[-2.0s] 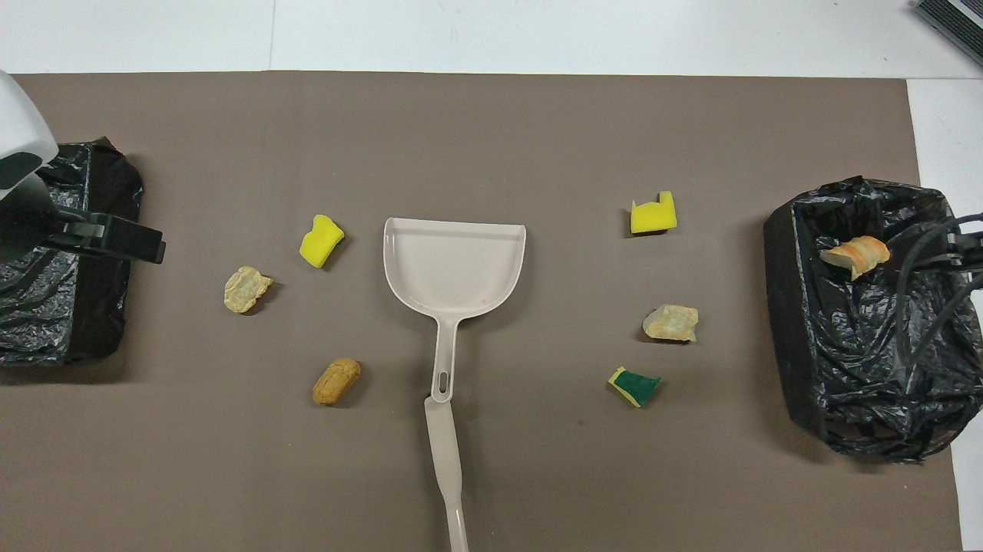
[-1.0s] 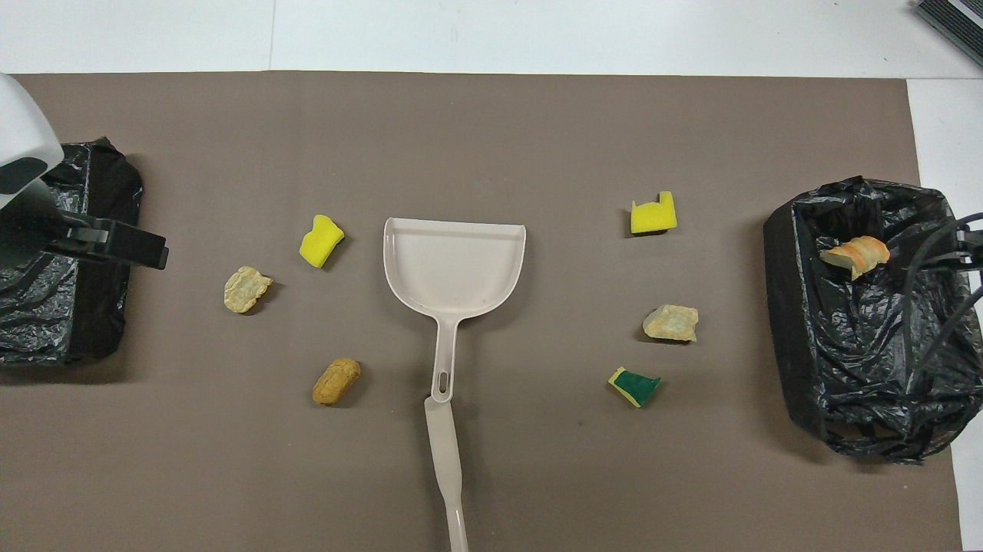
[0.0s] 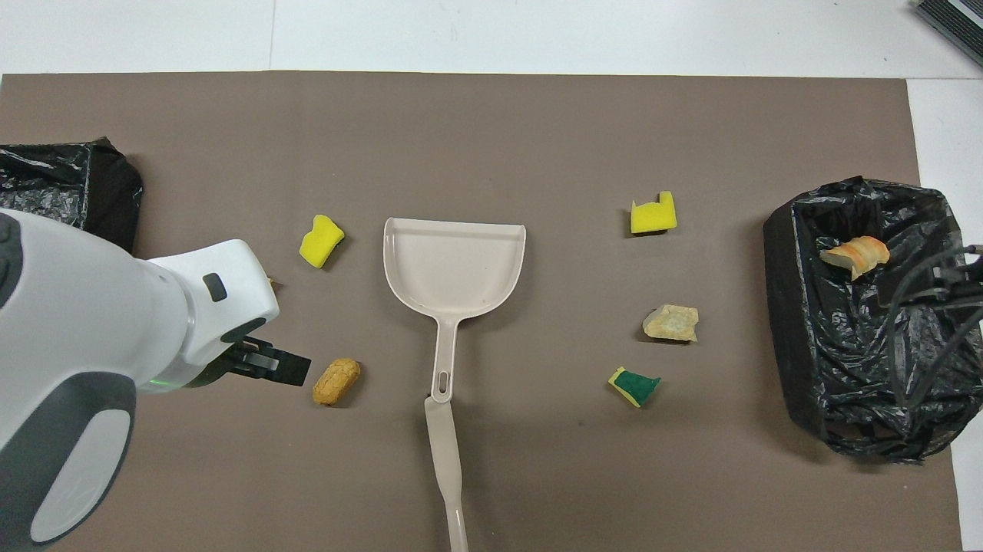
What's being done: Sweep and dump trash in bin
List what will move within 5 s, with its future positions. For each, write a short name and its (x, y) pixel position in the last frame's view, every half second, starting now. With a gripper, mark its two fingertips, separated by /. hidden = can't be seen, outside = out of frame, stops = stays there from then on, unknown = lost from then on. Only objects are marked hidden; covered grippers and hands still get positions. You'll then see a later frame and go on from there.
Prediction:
beige hand brush: (448, 485) (448, 485) (448, 485) (448, 485) (448, 485) (448, 485) (448, 485) (448, 485) (430, 477) (383, 453) (287, 374)
robot's left gripper: (289, 364)/(212, 342) (287, 366)/(210, 345) (292, 365)/(215, 343) (320, 386)/(246, 362) (316, 386)/(242, 363) (356, 442)/(285, 418) (459, 515)/(394, 505) (494, 536)/(437, 536) (463, 535)/(444, 535) (394, 503)/(376, 503) (288, 417)/(269, 416)
robot's right gripper: (956, 313)/(875, 306) (955, 338)/(875, 338) (851, 268)/(781, 289) (686, 220)/(631, 248) (593, 238)/(534, 247) (520, 263)/(462, 258) (508, 291)/(451, 279) (508, 303)/(450, 293) (508, 303)/(451, 293) (509, 303)/(451, 292) (490, 328)/(432, 317)

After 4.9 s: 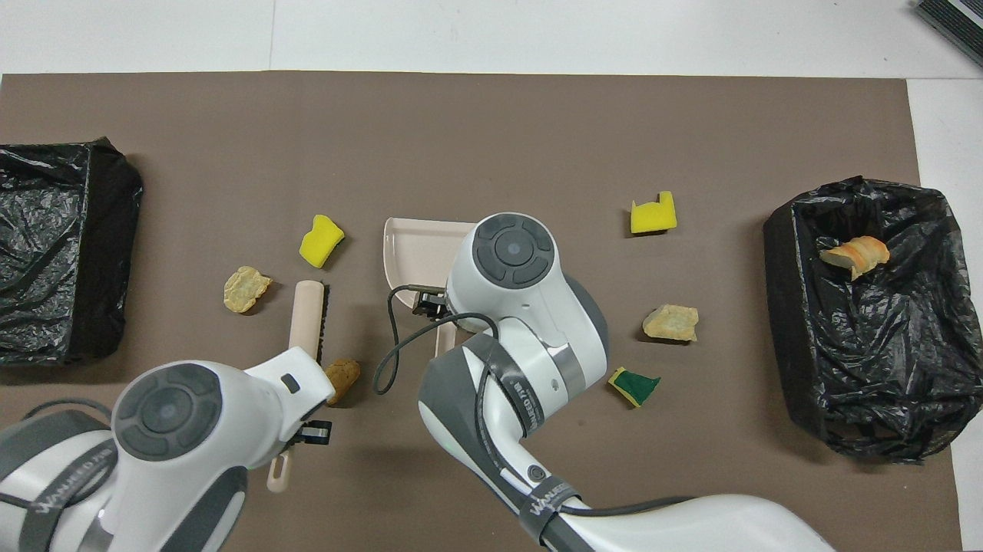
beige dustpan: (452, 291) (452, 291) (463, 273) (475, 255) (489, 257) (490, 282) (494, 317) (480, 340) (475, 354) stops
beige hand brush: (296, 383) (212, 302) (228, 255) (247, 210) (276, 253) (301, 321) (244, 306) (172, 277) (193, 306) (255, 349) (310, 392)
yellow sponge piece: (321, 241) (321, 241) (321, 241) (321, 241) (329, 278) (342, 339) (344, 342) (344, 342) (344, 342) (344, 342) (373, 351)
pale striped bread piece: (246, 290) (246, 290) (246, 290) (246, 290) (246, 290) (246, 290) (246, 290) (246, 290) (246, 290) (296, 317) (341, 344)
brown nugget: (336, 380) (336, 380) (336, 380) (336, 380) (336, 383) (335, 388) (335, 394) (335, 394) (335, 394) (335, 394) (349, 405)
robot's left gripper: (299, 427)/(280, 426) (204, 348)/(187, 343) (196, 259)/(181, 250) (214, 230)/(206, 215) (235, 261)/(230, 246) (247, 346)/(242, 331) (199, 353)/(187, 339) (140, 313)/(125, 303) (174, 340)/(159, 332) (241, 389)/(225, 383) (312, 435)/(295, 435)
robot's right gripper: (493, 324)/(435, 313) (478, 357)/(421, 351) (462, 365)/(441, 363) (504, 330)/(483, 334) (557, 305)/(540, 318) (574, 299)/(567, 318) (576, 301)/(576, 322) (557, 312)/(559, 333) (551, 324)/(554, 344) (554, 325)/(557, 345) (561, 323)/(564, 343)

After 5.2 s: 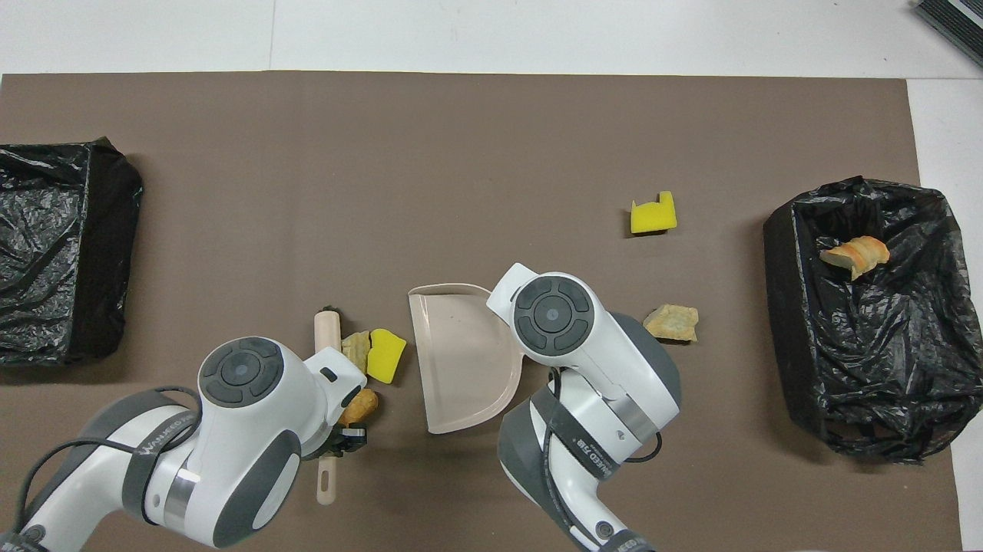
beige hand brush: (327, 406) (399, 414) (417, 438) (353, 477) (362, 452) (398, 412) (405, 425) (403, 443) (389, 467) (443, 433) (457, 432)
yellow sponge piece: (384, 354) (449, 357) (480, 353) (482, 353) (482, 353) (484, 351) (491, 345) (496, 341) (495, 343) (492, 346) (497, 330)
pale striped bread piece: (355, 353) (425, 359) (454, 356) (456, 356) (456, 356) (459, 355) (467, 353) (473, 352) (474, 356) (472, 362) (481, 351)
brown nugget: (355, 409) hidden hidden (379, 426) (398, 415) (421, 402) hidden hidden (434, 405) (458, 385) (479, 379)
robot's left gripper: (336, 444)/(319, 445) (412, 452)/(395, 453) (438, 476)/(421, 480) (367, 522)/(349, 532) (381, 490)/(366, 501) (447, 416)/(433, 425) (475, 429)/(459, 436) (422, 482)/(404, 489) (409, 501)/(392, 508) (475, 463)/(459, 469) (479, 471)/(462, 475)

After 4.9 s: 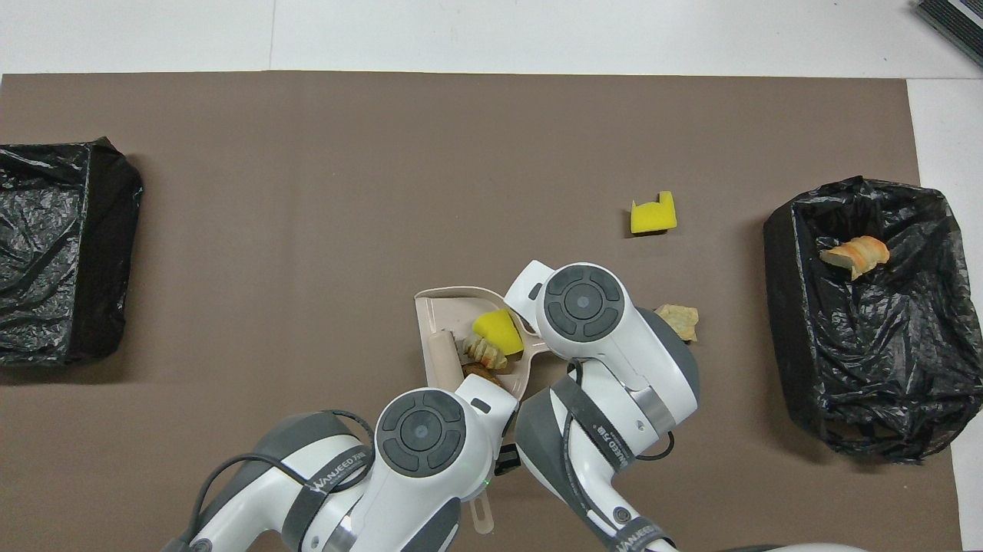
beige dustpan: (491, 354) (490, 341) (520, 304) (613, 268) (769, 241) (901, 268) (944, 311) (967, 323) (951, 296) (835, 242) (688, 205)
beige hand brush: (462, 431) (413, 438) (412, 473) (434, 508) (445, 520) (447, 518) (446, 508) (445, 499) stops
yellow sponge piece: (498, 331) (493, 322) (528, 286) (617, 252) (769, 227) (901, 253) (898, 285) (860, 289) (851, 291) hidden hidden
pale striped bread piece: (482, 351) (470, 350) (502, 314) (588, 279) (735, 252) (863, 277) (847, 310) (825, 311) (820, 310) (820, 310) hidden
brown nugget: (481, 379) (464, 385) (494, 352) (580, 319) (724, 293) (846, 314) (835, 346) (834, 355) (834, 356) (834, 356) hidden
robot's left gripper: (483, 469)/(466, 473) (435, 478)/(416, 483) (427, 527)/(408, 531) outside outside outside outside (462, 516)/(402, 523) (399, 430)/(330, 429) (275, 344)/(196, 332) (175, 297)/(87, 282)
robot's right gripper: (571, 325)/(575, 344) (570, 324)/(572, 343) (611, 291)/(611, 311) (713, 256)/(714, 279) (877, 237)/(877, 261) outside outside outside outside (956, 277)/(943, 299) (772, 280)/(751, 293)

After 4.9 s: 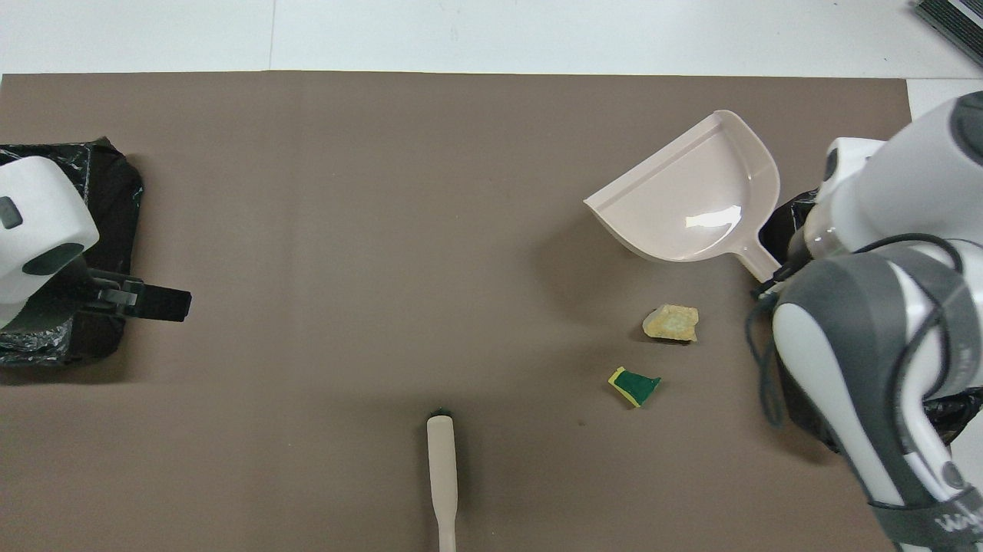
beige dustpan: (705, 205) (582, 218) (483, 253) (452, 263) (448, 264) (448, 264) (448, 264) (448, 264) (448, 264) (443, 256) (436, 247)
beige hand brush: (445, 497) (445, 497) (445, 497) (445, 497) (445, 497) (445, 497) (445, 497) (445, 497) (456, 499) (519, 466) (602, 413)
robot's left gripper: (182, 302)/(96, 287) (150, 259)/(61, 243) (145, 244)/(56, 229) (143, 246)/(55, 231) (143, 245)/(55, 230) (229, 226)/(146, 205) (418, 253)/(349, 244) (470, 311)/(412, 308) (468, 312)/(416, 310) (452, 311)/(426, 309) (422, 304)/(404, 298)
robot's right gripper: (793, 280)/(773, 294) (631, 294)/(610, 301) (498, 327)/(478, 329) (461, 329)/(439, 329) (470, 335)/(409, 337) (456, 432)/(393, 434) (474, 533)/(411, 527) outside/(422, 550) (456, 550)/(439, 550) (520, 511)/(502, 510) (613, 449)/(595, 451)

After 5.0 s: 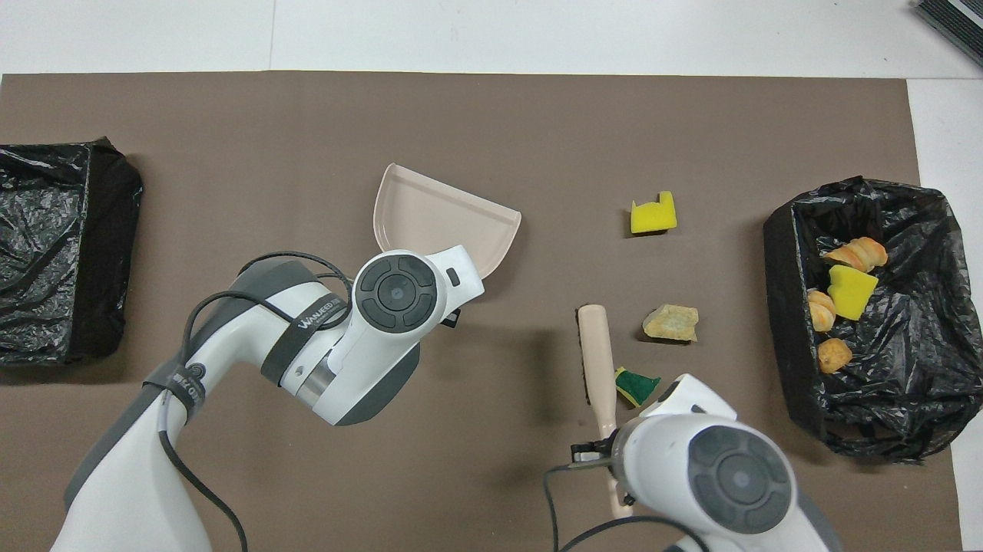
beige dustpan: (436, 247) (409, 269) (417, 320) (421, 348) (419, 352) (415, 349) (411, 349) (410, 351) (411, 363) (408, 372) (407, 373)
beige hand brush: (605, 411) (721, 322) (754, 351) (701, 378) (615, 383) (517, 390) (470, 392) (535, 396) (543, 415) (481, 424) (498, 412)
pale bread chunk: (671, 322) (671, 322) (671, 322) (649, 328) (580, 332) (485, 330) (431, 326) (421, 329) (424, 342) stops
green and yellow sponge piece: (634, 386) (634, 386) (634, 386) (628, 388) (602, 397) hidden hidden (505, 370) (503, 370) (406, 363) (390, 376)
robot's left gripper: (421, 304)/(403, 298) (354, 313)/(342, 296) (349, 344)/(344, 325) (352, 372)/(348, 352) (349, 377)/(345, 358) (347, 378)/(342, 359) (342, 376)/(337, 357) (336, 373)/(333, 353) (337, 383)/(335, 363) (336, 395)/(333, 375) (336, 393)/(333, 374)
robot's right gripper: (616, 446)/(598, 447) (740, 351)/(721, 354) (771, 372)/(754, 375) (715, 411)/(699, 413) (624, 416)/(608, 415) (522, 422)/(507, 420) (462, 438)/(445, 438) (553, 427)/(536, 428) (560, 452)/(544, 454) (485, 467)/(470, 470) (522, 444)/(506, 447)

